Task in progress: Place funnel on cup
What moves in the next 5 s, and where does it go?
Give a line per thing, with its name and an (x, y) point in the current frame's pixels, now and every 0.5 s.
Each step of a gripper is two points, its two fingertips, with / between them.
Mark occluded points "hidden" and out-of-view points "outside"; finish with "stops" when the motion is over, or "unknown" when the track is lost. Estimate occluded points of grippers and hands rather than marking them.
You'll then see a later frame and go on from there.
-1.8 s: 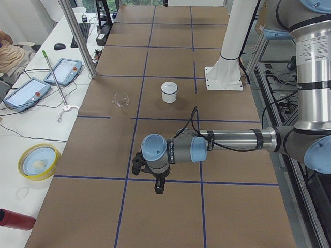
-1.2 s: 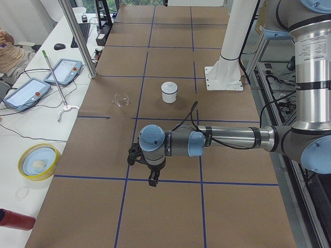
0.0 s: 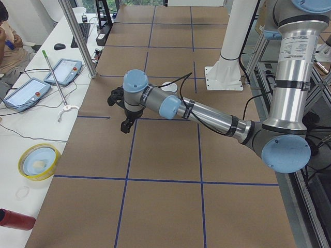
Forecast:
robot's left gripper: (129, 130)/(139, 116) (148, 97)/(152, 85) (166, 82)/(167, 72) (169, 83)/(169, 74) (168, 86)/(167, 78) (168, 87)/(167, 78) (168, 87)/(168, 79) (168, 87)/(168, 81) (170, 87)/(169, 80) stops

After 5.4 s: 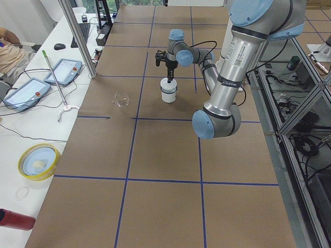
white round lid: (168, 83) (171, 95) (174, 106) (176, 111) stops
robot's left gripper: (169, 83)/(169, 80) (173, 92)/(174, 88) (175, 109)/(175, 105) (178, 111)/(178, 107) (178, 111)/(179, 107) (177, 111)/(178, 101) (165, 96)/(164, 84) (147, 90)/(141, 79) (133, 97)/(125, 86) (125, 100)/(118, 91) (120, 99)/(114, 90)

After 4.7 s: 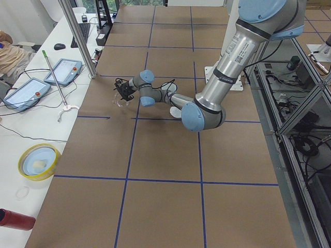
clear glass funnel: (121, 100) (121, 100) (121, 91) (122, 81) (129, 72) (148, 65) (159, 65) (164, 73) (169, 82) (169, 83) (169, 85)
robot's left gripper: (122, 100)/(116, 90) (120, 98)/(114, 90) (117, 94)/(116, 93) (115, 82)/(115, 82) (124, 60)/(124, 59) (143, 51)/(143, 51) (157, 61)/(157, 60) (163, 70)/(163, 70) (168, 77)/(168, 77) (168, 80)/(168, 80) (168, 81)/(168, 81)

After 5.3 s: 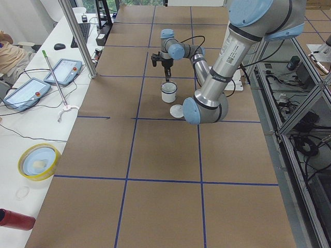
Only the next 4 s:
robot's left gripper: (168, 82)/(168, 81) (169, 82)/(168, 78) (157, 88)/(160, 78) (142, 117)/(150, 107) (140, 166)/(148, 149) (150, 184)/(156, 165) stops

